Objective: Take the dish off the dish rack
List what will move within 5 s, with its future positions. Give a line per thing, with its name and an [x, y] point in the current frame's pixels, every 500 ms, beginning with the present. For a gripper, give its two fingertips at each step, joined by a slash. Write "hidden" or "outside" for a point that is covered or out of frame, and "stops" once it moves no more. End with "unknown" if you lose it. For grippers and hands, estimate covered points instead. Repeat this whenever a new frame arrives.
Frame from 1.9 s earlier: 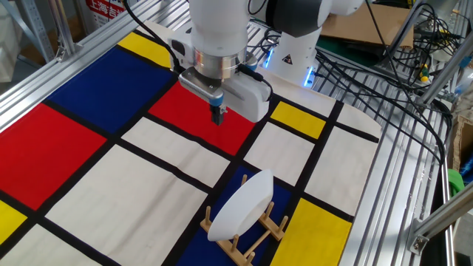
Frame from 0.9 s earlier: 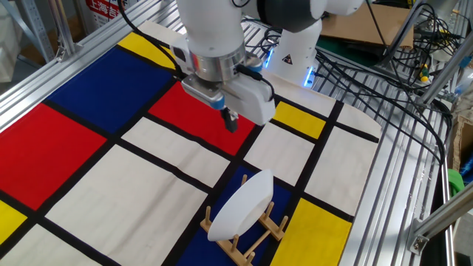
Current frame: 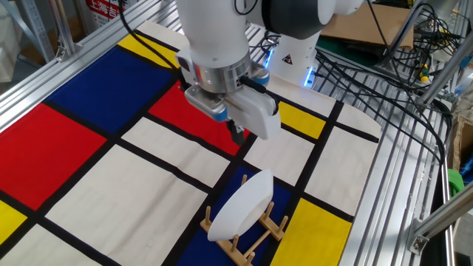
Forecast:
gripper: [239, 141]/[239, 141] [239, 143]/[239, 143] [239, 143]/[239, 143] [241, 144]/[241, 144] [243, 155]/[243, 155] [244, 167]/[244, 167] [245, 172]/[245, 172] [245, 176]/[245, 176] stops

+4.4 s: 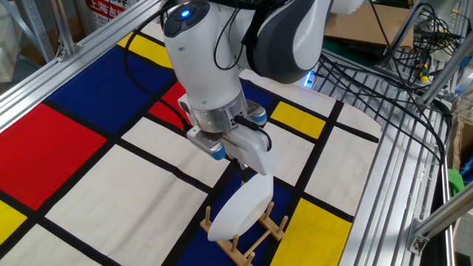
gripper: [246, 179]/[246, 179] [246, 179]/[246, 179] [246, 173]/[246, 173] [245, 173]/[245, 173] [245, 173]/[245, 173] [245, 173]/[245, 173] [233, 164]/[260, 183] [238, 176]/[264, 195] [238, 183]/[264, 201] stops

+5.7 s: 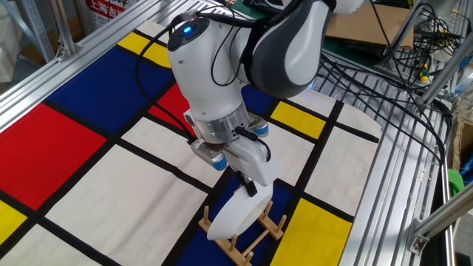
white dish: [240, 206] [245, 206] [255, 206] [255, 204] [256, 197] [254, 188] [252, 179] [251, 171] [247, 168] [242, 166] [219, 160]
gripper: [238, 183]/[264, 201] [253, 193]/[254, 194] [264, 197]/[264, 197] [266, 195]/[266, 196] [265, 188]/[266, 188] [268, 177]/[268, 177] [269, 167]/[269, 167] [266, 163]/[266, 163] [262, 156]/[262, 157] [260, 156]/[261, 157] [244, 150]/[245, 150]

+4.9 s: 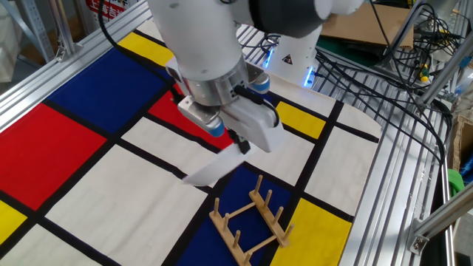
white dish: [223, 160] [202, 157] [185, 157] [179, 163] [177, 168] [179, 172] [182, 174] [182, 174] stops
gripper: [244, 150]/[245, 150] [225, 145]/[226, 146] [215, 147]/[216, 148] [210, 154]/[211, 154] [209, 161]/[210, 162] [208, 163]/[209, 164] [211, 166]/[212, 166] stops

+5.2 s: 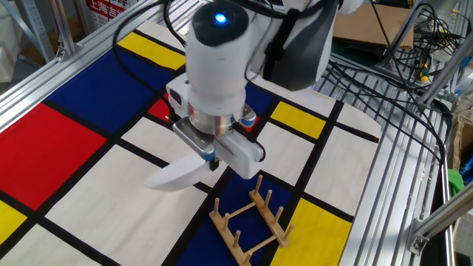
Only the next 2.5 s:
white dish: [183, 171] [179, 170] [172, 170] stops
gripper: [211, 167]/[212, 167] [209, 166]/[210, 166] [202, 168]/[203, 169] [203, 174]/[204, 175] [207, 178]/[207, 178] [209, 181]/[209, 181]

